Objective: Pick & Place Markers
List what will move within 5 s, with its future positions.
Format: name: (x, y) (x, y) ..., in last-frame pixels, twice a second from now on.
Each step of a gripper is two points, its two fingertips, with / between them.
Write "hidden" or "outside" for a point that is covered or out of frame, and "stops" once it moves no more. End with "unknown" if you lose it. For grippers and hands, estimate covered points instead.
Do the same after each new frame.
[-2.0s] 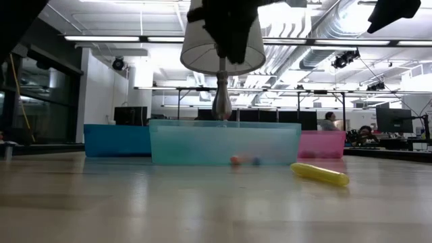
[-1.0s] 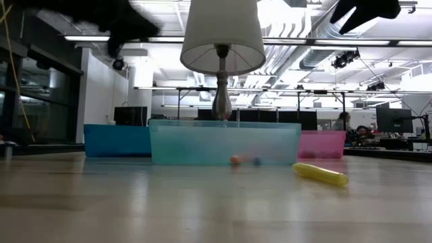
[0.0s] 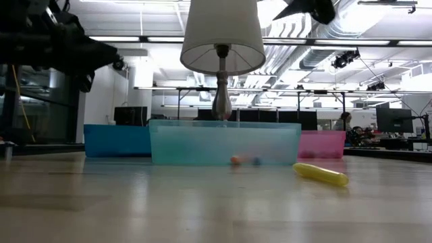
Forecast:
yellow marker: (320, 174) (320, 174) (320, 174) (320, 174) (320, 174) (323, 175) (331, 173) (342, 173) (330, 119) (271, 75) (231, 77)
robot's left gripper: (118, 59)/(116, 53) (107, 38)/(103, 31) (102, 37)/(96, 29) (102, 37)/(97, 30) (102, 40)/(97, 33) (102, 40)/(97, 33) (102, 41)/(97, 34) (102, 41)/(97, 34) (102, 41)/(97, 34) (102, 46)/(97, 39) (102, 47)/(97, 41)
robot's right gripper: (262, 5)/(273, 22) (234, 9)/(248, 23) (266, 60)/(284, 66) (291, 113)/(324, 122) (300, 141)/(336, 149) (302, 177)/(336, 182) (316, 192)/(333, 192) (349, 196)/(351, 195) (324, 126)/(327, 127) (270, 76)/(272, 78) (231, 68)/(233, 69)

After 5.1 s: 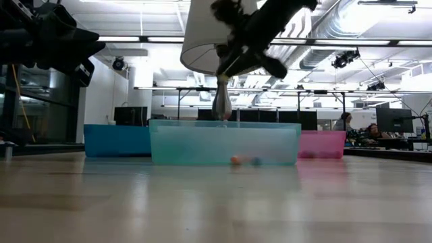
yellow marker: (223, 77) (222, 120) hidden hidden hidden hidden hidden hidden hidden hidden hidden
robot's right gripper: (222, 74)/(224, 75) (218, 118)/(221, 120) (248, 133)/(251, 134) (262, 138)/(274, 139) (259, 131)/(283, 133) (271, 106)/(294, 108) (310, 79)/(325, 79) (339, 81)/(352, 85) (327, 61)/(332, 84) (343, 51)/(344, 72) (346, 21)/(338, 47)

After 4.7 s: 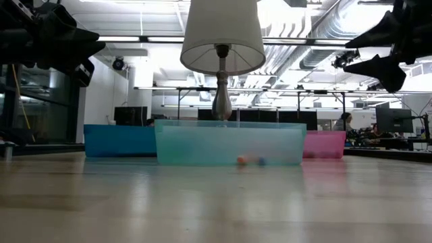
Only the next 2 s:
robot's right gripper: (346, 48)/(345, 69) (342, 26)/(335, 51) (338, 55)/(330, 73) stops

